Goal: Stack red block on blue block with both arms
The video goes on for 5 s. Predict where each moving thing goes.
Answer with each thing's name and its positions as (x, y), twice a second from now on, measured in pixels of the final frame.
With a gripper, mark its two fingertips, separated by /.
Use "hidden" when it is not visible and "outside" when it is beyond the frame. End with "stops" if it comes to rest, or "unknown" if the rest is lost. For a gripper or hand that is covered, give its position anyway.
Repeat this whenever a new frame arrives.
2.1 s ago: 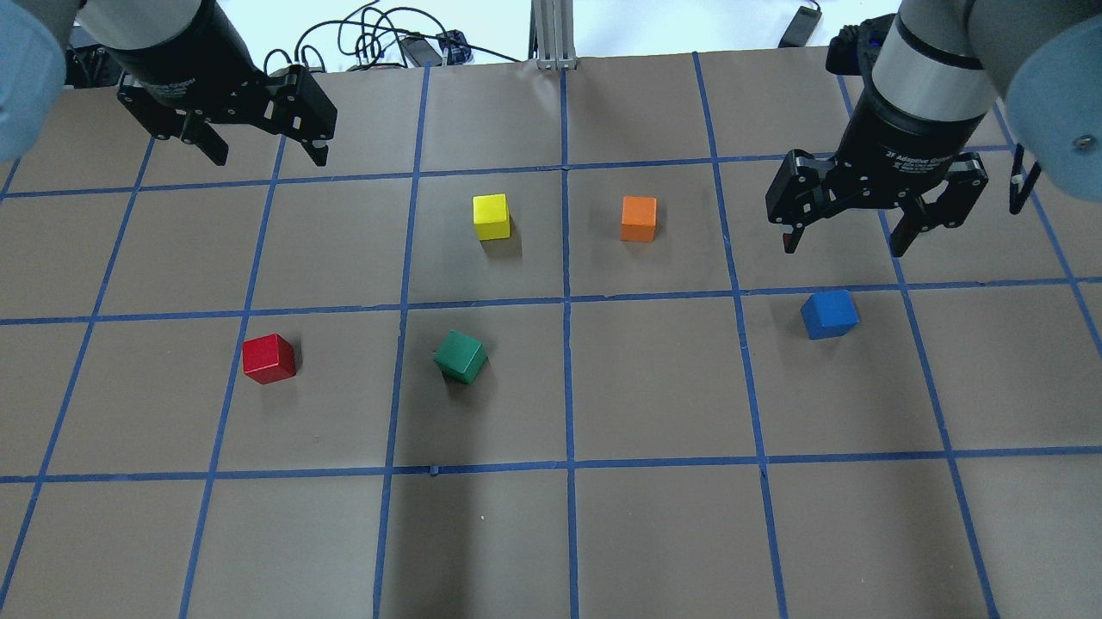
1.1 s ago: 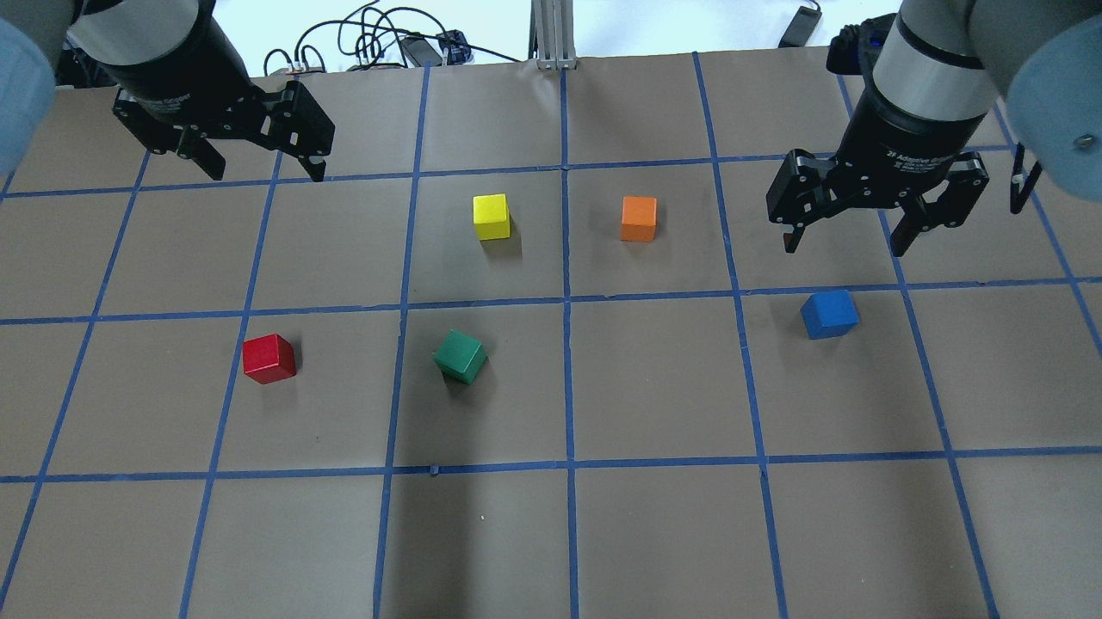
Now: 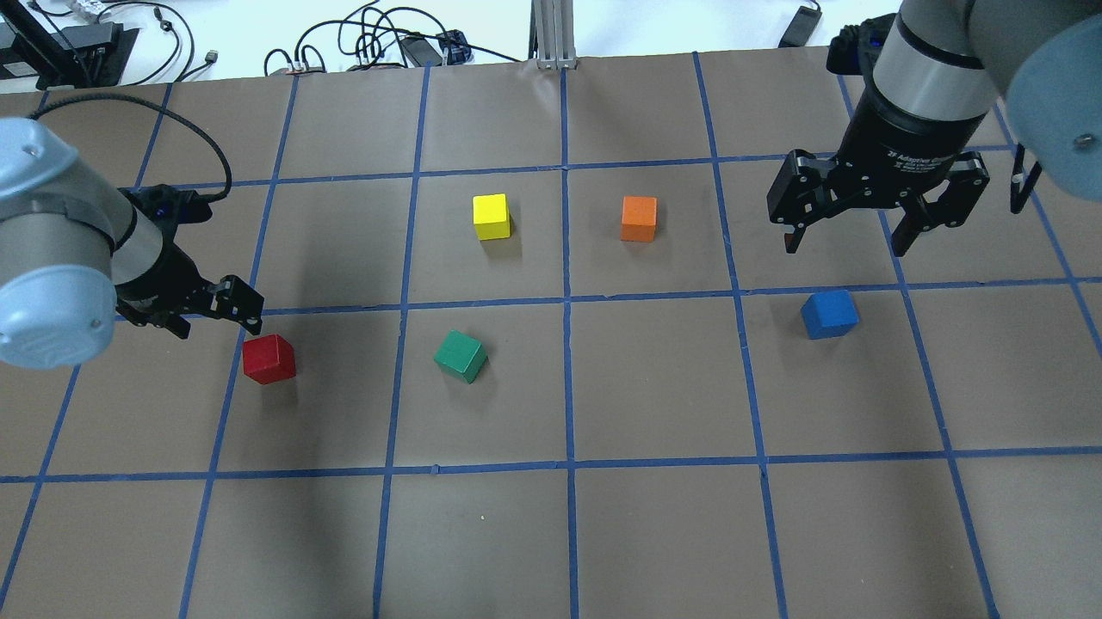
red block: (269, 358) (267, 355) (266, 352) (275, 329) (367, 280) (454, 265) (517, 271) (562, 277) (568, 285) stops
robot's left gripper: (190, 330)/(256, 326) (228, 359)/(288, 351) (249, 360)/(289, 355) (260, 330)/(295, 327) (339, 275)/(377, 274) (462, 258)/(500, 255) (523, 266)/(558, 262) (544, 279)/(578, 276) (524, 268)/(583, 264) (421, 226)/(485, 223) (300, 198)/(378, 199)
robot's right gripper: (793, 245)/(890, 249) (793, 246)/(891, 250) (794, 248)/(892, 251) (795, 249)/(892, 253) (795, 250)/(892, 253) (796, 250)/(893, 253) (795, 250)/(892, 253) (794, 245)/(891, 249) (798, 245)/(895, 249) (768, 216)/(857, 219) (656, 206)/(732, 204)

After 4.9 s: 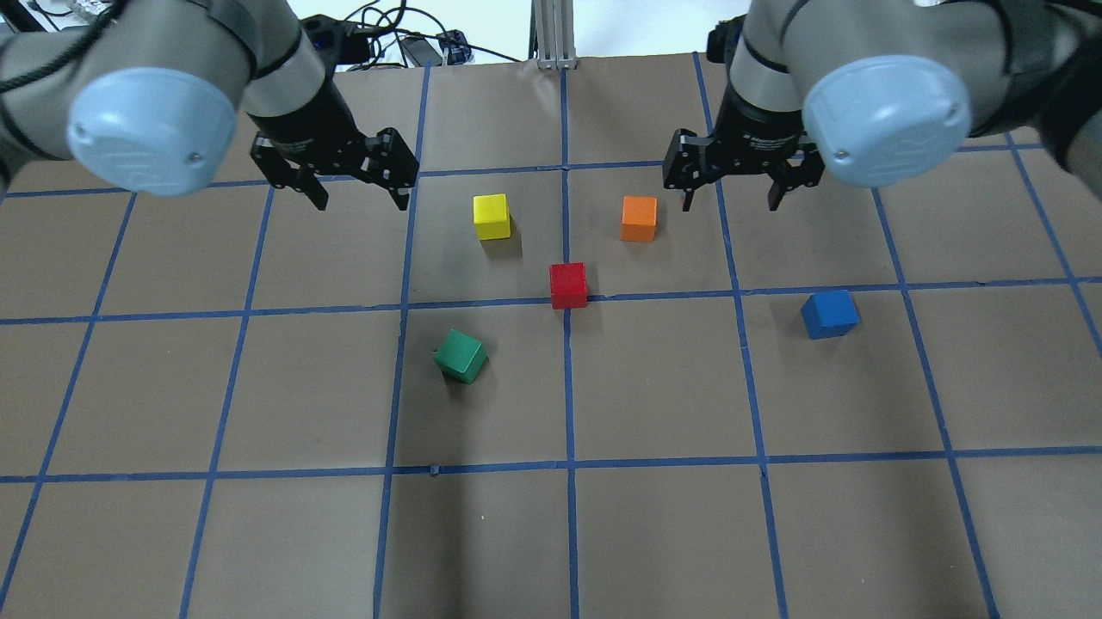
red block: (568, 285) (568, 285) (568, 285) (568, 285) (567, 285) (565, 282) (575, 278) (651, 265) (727, 251) (800, 256) (849, 286)
robot's left gripper: (328, 204)/(401, 203) (266, 193)/(352, 196) (270, 192)/(358, 196) (267, 190)/(356, 193) (267, 191)/(355, 194) (267, 185)/(356, 189) stops
robot's right gripper: (690, 204)/(769, 204) (593, 222)/(661, 218) (560, 257)/(623, 253) (544, 271)/(605, 267) (535, 280)/(594, 278) (542, 287)/(586, 285) (549, 274)/(585, 273) (622, 228)/(662, 231) (733, 236)/(777, 237) (819, 266)/(862, 265) (827, 291)/(867, 289)

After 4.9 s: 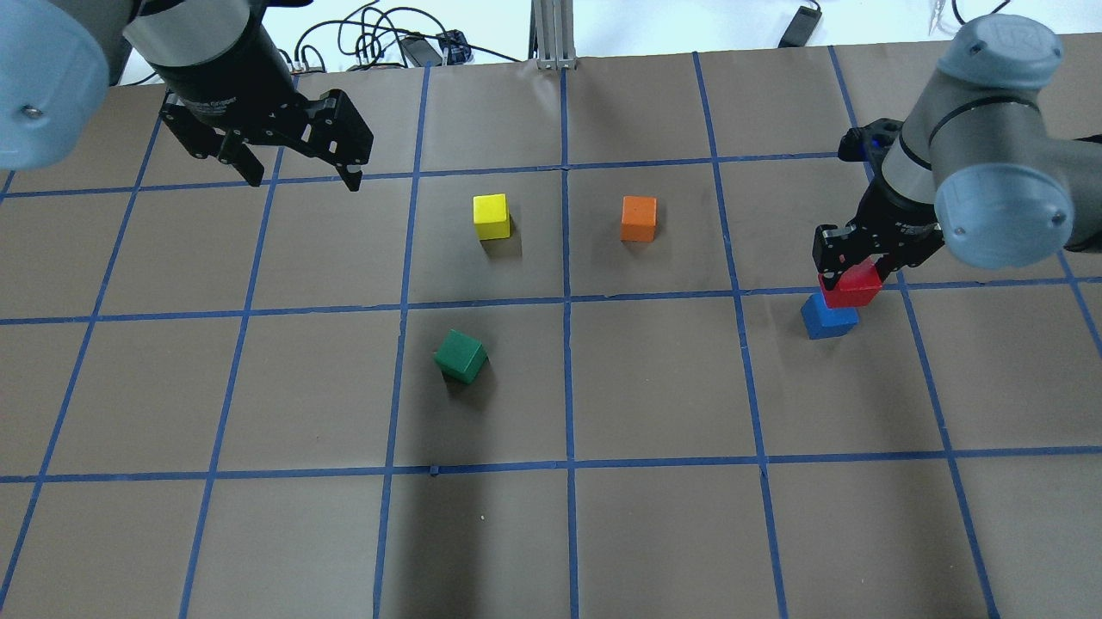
robot's right gripper: (829, 286)/(869, 284) (825, 296)/(865, 293) (825, 296)/(864, 292) (823, 297)/(862, 293) (823, 297)/(862, 294) (823, 298)/(863, 295) (819, 298)/(871, 294) (827, 267)/(896, 262) (825, 217)/(909, 217) (787, 225)/(878, 222) (798, 226)/(893, 221)

